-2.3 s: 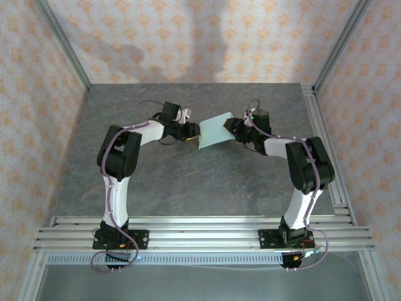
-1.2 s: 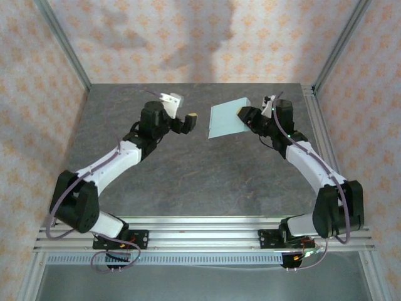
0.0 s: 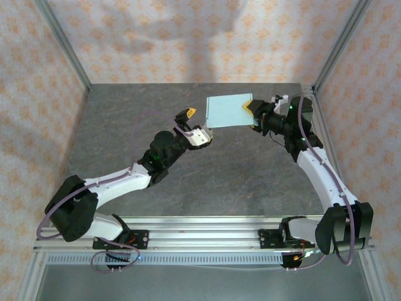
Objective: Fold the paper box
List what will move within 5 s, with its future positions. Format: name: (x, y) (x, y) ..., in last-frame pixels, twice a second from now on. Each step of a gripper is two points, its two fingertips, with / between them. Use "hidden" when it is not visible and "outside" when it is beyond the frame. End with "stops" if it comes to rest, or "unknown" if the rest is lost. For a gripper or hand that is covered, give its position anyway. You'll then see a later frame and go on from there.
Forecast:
light blue paper box: (231, 111) (227, 120) (228, 127) (227, 132) (220, 143) (216, 156) stops
robot's left gripper: (196, 110)/(210, 128) (203, 116)/(211, 131) (206, 126)/(208, 136) (206, 127)/(209, 137) (198, 141)/(201, 149) (196, 158)/(199, 165) (198, 161)/(200, 168) stops
robot's right gripper: (244, 107)/(244, 114) (239, 116)/(240, 124) (238, 123)/(239, 131) (248, 115)/(251, 132) (261, 118)/(270, 128) (245, 140)/(262, 135) (242, 150)/(251, 144) (237, 150)/(240, 148) (237, 149)/(237, 149) stops

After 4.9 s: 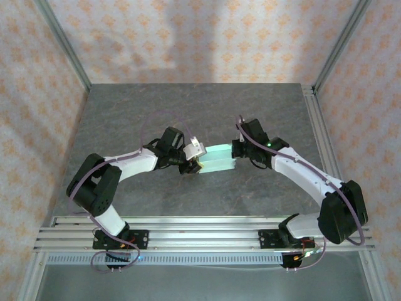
robot's left gripper: (199, 159)/(202, 166) (200, 159)/(203, 166) (199, 157)/(203, 167) (192, 149)/(202, 164) (184, 144)/(199, 151) (191, 151)/(200, 153) (196, 152)/(201, 152) (197, 153)/(200, 154) (198, 153)/(201, 153) (199, 154)/(201, 154) (201, 154)/(203, 154)

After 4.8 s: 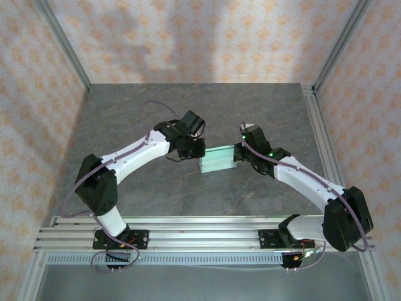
robot's left gripper: (200, 155)/(202, 154) (202, 155)/(203, 154) (201, 158)/(203, 157) (196, 156)/(213, 154) (193, 146)/(205, 143) (194, 153)/(204, 150) (195, 154)/(204, 151) (197, 156)/(205, 154) (194, 156)/(207, 153) (194, 154)/(202, 151) (198, 154)/(202, 153)
robot's right gripper: (238, 148)/(238, 148) (239, 147)/(239, 147) (238, 149)/(238, 149) (237, 149)/(237, 149) (237, 149)/(237, 149) (236, 149)/(237, 149) (231, 148)/(246, 147) (234, 142)/(243, 148) (236, 145)/(238, 146) (236, 145)/(238, 147) (228, 148)/(237, 153)

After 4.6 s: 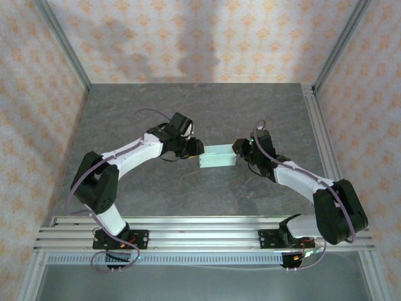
light blue paper box: (217, 156) (217, 156) (217, 156) (218, 156) (218, 156) (218, 156) (219, 157) (219, 157) hidden hidden (203, 145)
robot's left gripper: (196, 154)/(202, 152) (198, 153)/(201, 153) (199, 153)/(201, 152) (192, 151)/(204, 149) (213, 126)/(225, 139) (228, 139)/(232, 155) (231, 149)/(232, 159) (226, 146)/(227, 154) (216, 135)/(217, 145) (216, 132)/(219, 153) (175, 121)/(193, 136)
robot's right gripper: (235, 145)/(238, 147) (230, 149)/(236, 152) (236, 148)/(237, 149) (233, 142)/(248, 147) (250, 142)/(265, 150) (252, 151)/(268, 157) (251, 153)/(268, 158) (251, 153)/(267, 158) (249, 151)/(265, 156) (249, 151)/(265, 156) (254, 142)/(274, 147)

